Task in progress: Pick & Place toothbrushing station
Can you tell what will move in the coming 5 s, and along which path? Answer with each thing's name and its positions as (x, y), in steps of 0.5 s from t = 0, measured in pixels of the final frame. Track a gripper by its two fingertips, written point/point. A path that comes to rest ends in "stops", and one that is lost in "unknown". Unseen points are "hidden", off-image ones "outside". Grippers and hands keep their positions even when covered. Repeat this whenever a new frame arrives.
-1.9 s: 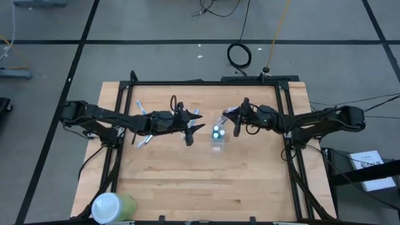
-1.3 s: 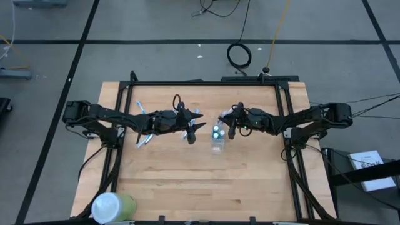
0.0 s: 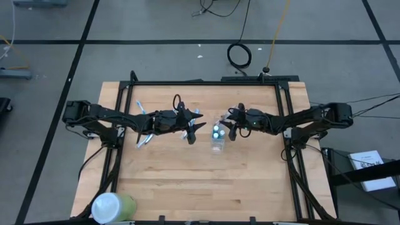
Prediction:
wrapped purple toothbrush: (157, 130) (157, 130) (157, 130) (157, 130) (157, 130) (157, 130) (157, 130) (157, 129) (158, 129) (165, 128) (181, 125)
robot's left gripper: (203, 115)/(206, 122) (202, 116)/(205, 123) (202, 116)/(205, 123) (202, 116)/(205, 123) (195, 116)/(198, 122) (160, 120)/(166, 123) (148, 135)/(154, 138) (153, 138)/(158, 141) (155, 141)/(156, 142) (159, 137)/(160, 137) (170, 126)/(170, 127)
robot's right gripper: (219, 120)/(221, 116) (223, 115)/(225, 109) (223, 118)/(224, 112) (224, 130)/(223, 124) (223, 123)/(224, 118) stops

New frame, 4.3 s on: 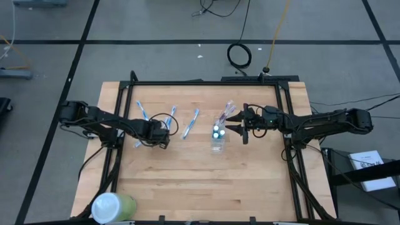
wrapped purple toothbrush: (159, 129) (175, 126) (191, 123) (211, 122) (220, 128) (220, 131) (221, 129) (221, 129) (221, 126) (221, 123) (222, 119)
robot's left gripper: (155, 139)/(156, 139) (161, 131)/(161, 131) (181, 123)/(181, 123) (206, 127)/(206, 127) (215, 135)/(215, 135) (215, 133)/(215, 134) (216, 131)/(216, 131) (216, 131)/(216, 132) (219, 133)/(219, 135) (210, 126)/(211, 135) (206, 118)/(208, 129)
robot's right gripper: (225, 125)/(225, 119) (225, 125)/(226, 119) (225, 125)/(226, 120) (225, 124)/(225, 118) (225, 133)/(223, 123) (226, 132)/(224, 124) (226, 132)/(225, 126) (226, 129)/(226, 128) (226, 129)/(226, 129) (225, 125)/(225, 125) (223, 114)/(224, 114)

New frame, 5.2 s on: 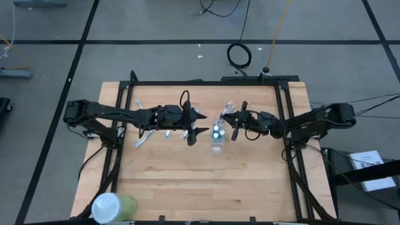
robot's left gripper: (206, 116)/(209, 127) (205, 116)/(208, 126) (205, 116)/(207, 126) (203, 117)/(206, 127) (202, 116)/(205, 126) (202, 116)/(205, 126) (201, 117)/(205, 126) (201, 117)/(205, 126) (201, 117)/(204, 127) (163, 111)/(172, 117) (144, 116)/(153, 117)
robot's right gripper: (220, 114)/(221, 114) (218, 118)/(218, 118) (218, 117)/(219, 115) (219, 115)/(222, 109) (225, 116)/(227, 111) (225, 120)/(227, 115) (229, 112)/(231, 107) (225, 117)/(227, 112) (227, 113)/(230, 108) stops

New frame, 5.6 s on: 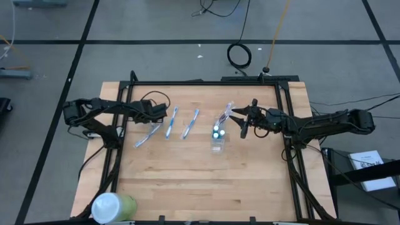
wrapped blue toothbrush: (147, 116) (157, 119) (169, 120) (182, 119) (195, 119) (208, 122) (217, 126) (217, 126) (218, 126) (223, 130) (222, 133)
blue and white toothbrush: (171, 122) (173, 122) (175, 122) (177, 123) stops
robot's left gripper: (142, 117)/(151, 118) (163, 120)/(171, 123) (163, 125)/(169, 127) (166, 124)/(167, 124) (182, 115)/(183, 116) (203, 129)/(204, 130) (210, 134)/(210, 135) (210, 133)/(210, 134) (209, 132)/(210, 134) (199, 125)/(201, 131) (199, 123)/(201, 130)
robot's right gripper: (229, 115)/(231, 110) (229, 115)/(231, 109) (229, 115)/(231, 109) (229, 115)/(231, 110) (229, 115)/(231, 110) (226, 124)/(226, 118) (223, 131)/(222, 122) (220, 130)/(219, 125) (219, 128)/(219, 128) (224, 130)/(224, 129) (224, 138)/(224, 137)

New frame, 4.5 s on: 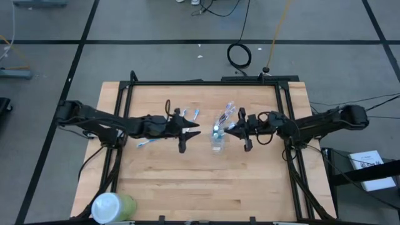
wrapped blue toothbrush: (223, 130) (222, 133) (221, 137) stops
robot's left gripper: (199, 125)/(201, 131) (199, 123)/(201, 130) (200, 122)/(202, 128) (200, 122)/(202, 128) (199, 122)/(202, 129) (198, 123)/(200, 129) (160, 130)/(166, 133) (134, 146)/(140, 148) (167, 153)/(171, 157) (145, 129)/(151, 133) (135, 140)/(141, 143)
robot's right gripper: (224, 130)/(224, 129) (224, 138)/(224, 137) (219, 140)/(219, 140) (219, 140)/(219, 139) (220, 140)/(220, 132) (227, 126)/(227, 117) (230, 127)/(230, 117) stops

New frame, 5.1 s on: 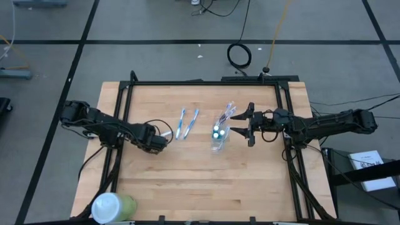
wrapped blue toothbrush: (156, 137) (164, 134) (165, 133) (165, 134) (167, 134) (168, 134) (170, 133) (170, 135) (170, 138) (172, 139) (173, 140)
robot's left gripper: (138, 142)/(144, 145) (166, 143)/(171, 146) (147, 134)/(153, 137) (152, 142)/(158, 145) (192, 129)/(195, 135) (178, 138)/(178, 145) (189, 134)/(190, 140) (176, 133)/(177, 139) (178, 138)/(178, 145) (180, 141)/(181, 143) (187, 135)/(187, 135)

